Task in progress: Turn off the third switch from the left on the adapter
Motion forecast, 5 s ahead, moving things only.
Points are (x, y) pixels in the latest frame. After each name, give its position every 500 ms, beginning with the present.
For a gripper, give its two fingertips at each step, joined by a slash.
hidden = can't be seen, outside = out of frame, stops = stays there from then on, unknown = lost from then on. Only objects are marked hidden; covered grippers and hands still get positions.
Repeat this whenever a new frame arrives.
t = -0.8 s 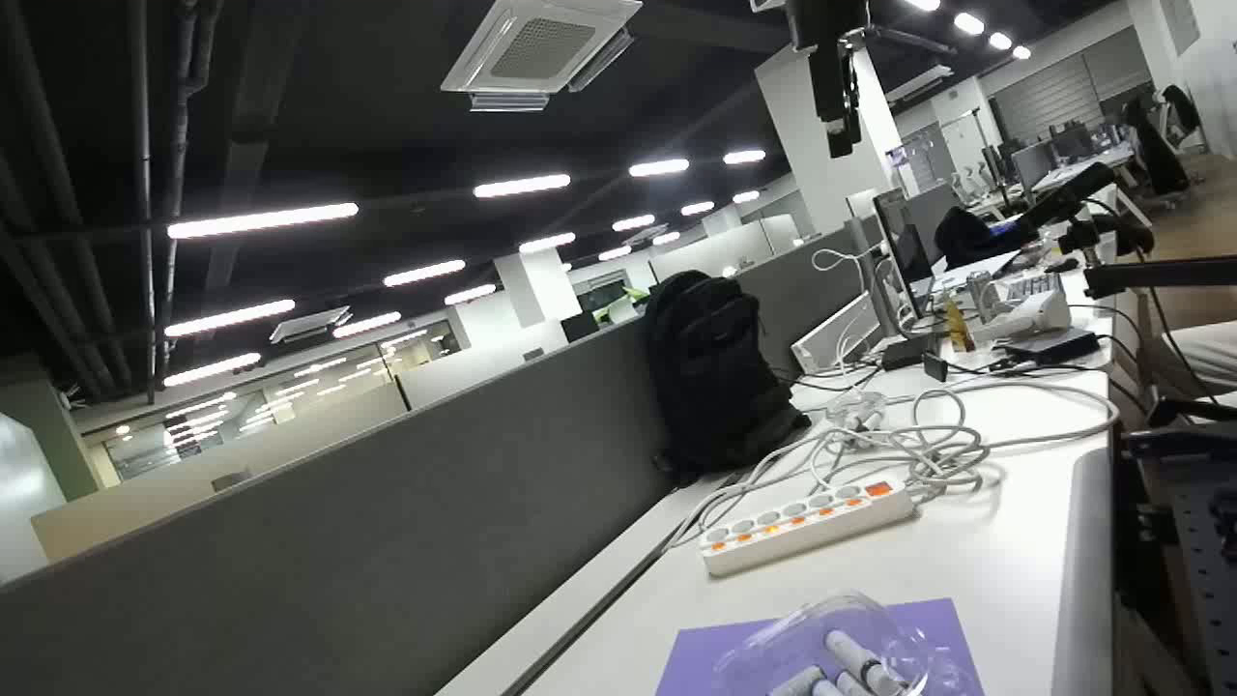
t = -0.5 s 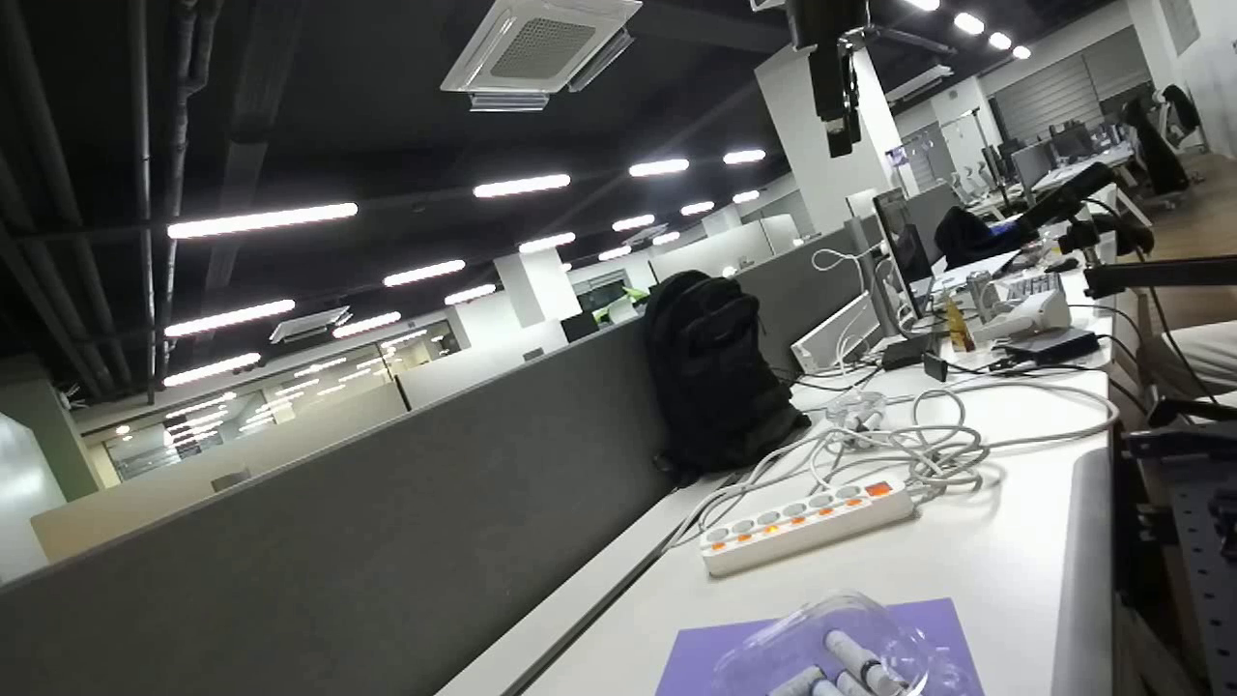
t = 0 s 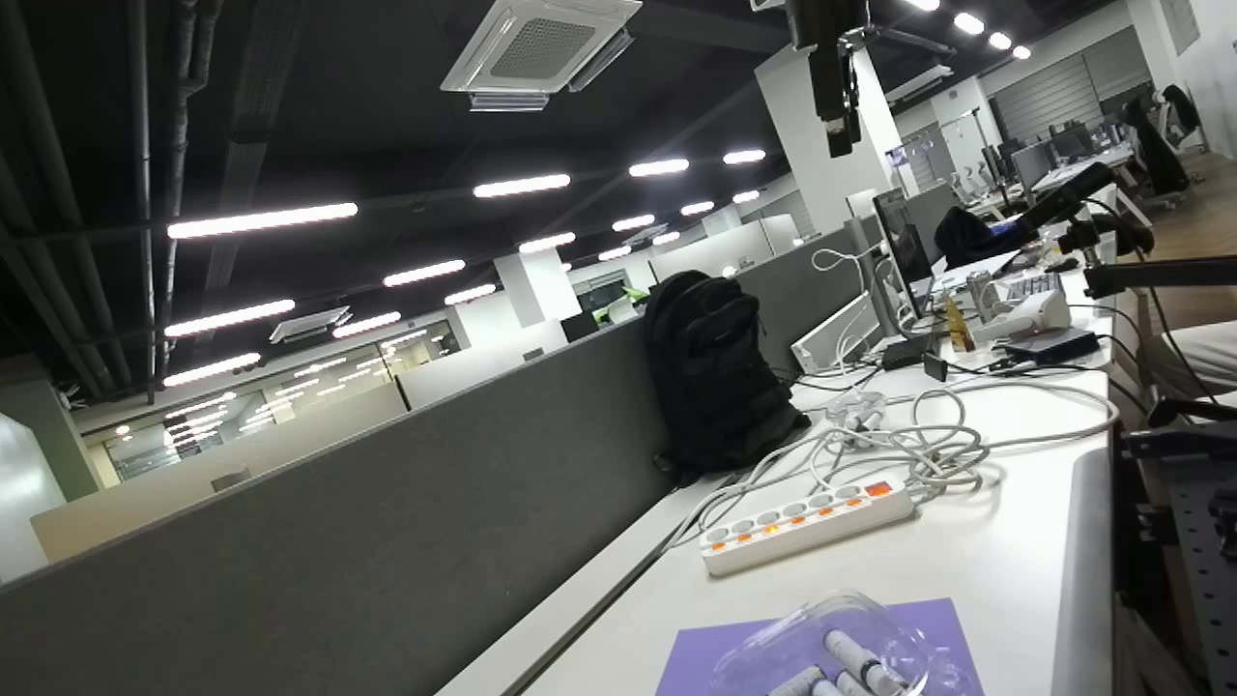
gripper: (848, 143)/(840, 154) (841, 144)/(831, 156) (814, 201)/(794, 219) (794, 274)/(772, 296) (781, 341)/(760, 362) (761, 402)/(752, 413) (753, 436)/(753, 436) (753, 438)/(753, 438) (754, 462)/(753, 462) (768, 490)/(768, 490) (775, 511)/(775, 511)

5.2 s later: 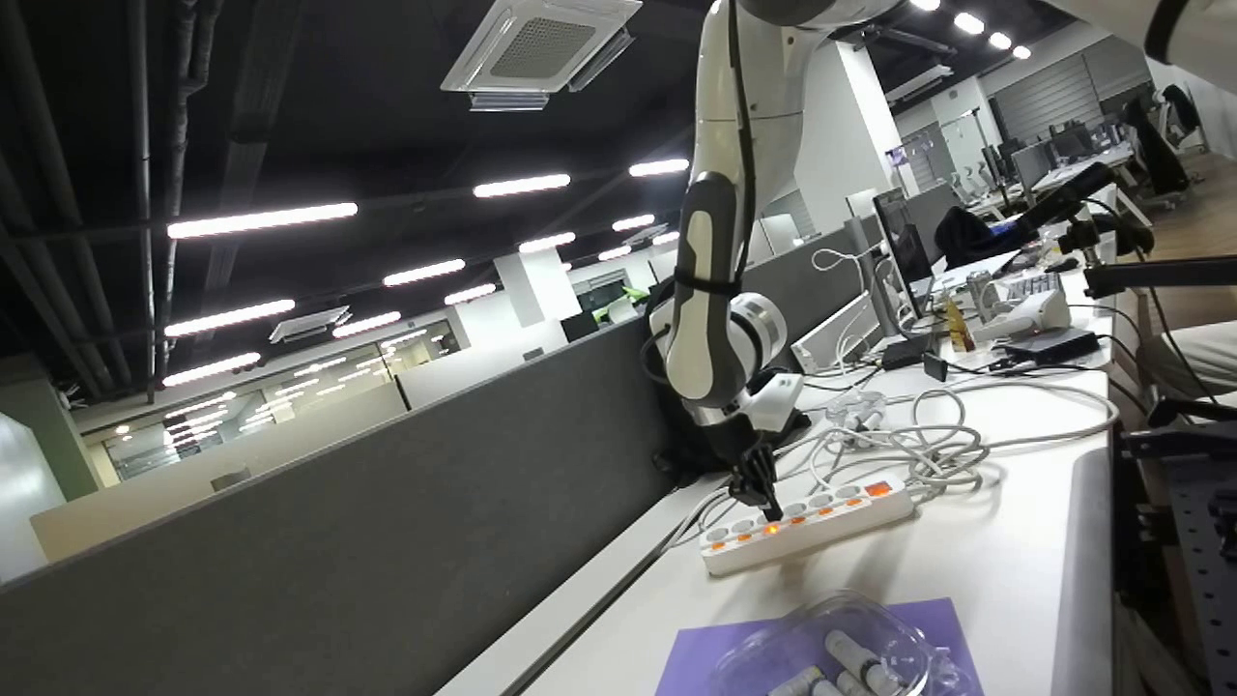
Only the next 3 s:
gripper: (775, 516)/(774, 516) (773, 514)/(772, 514) (774, 521)/(773, 521) (770, 523)/(770, 524) (765, 521)/(765, 522) (761, 521)/(761, 521) (741, 525)/(741, 525)

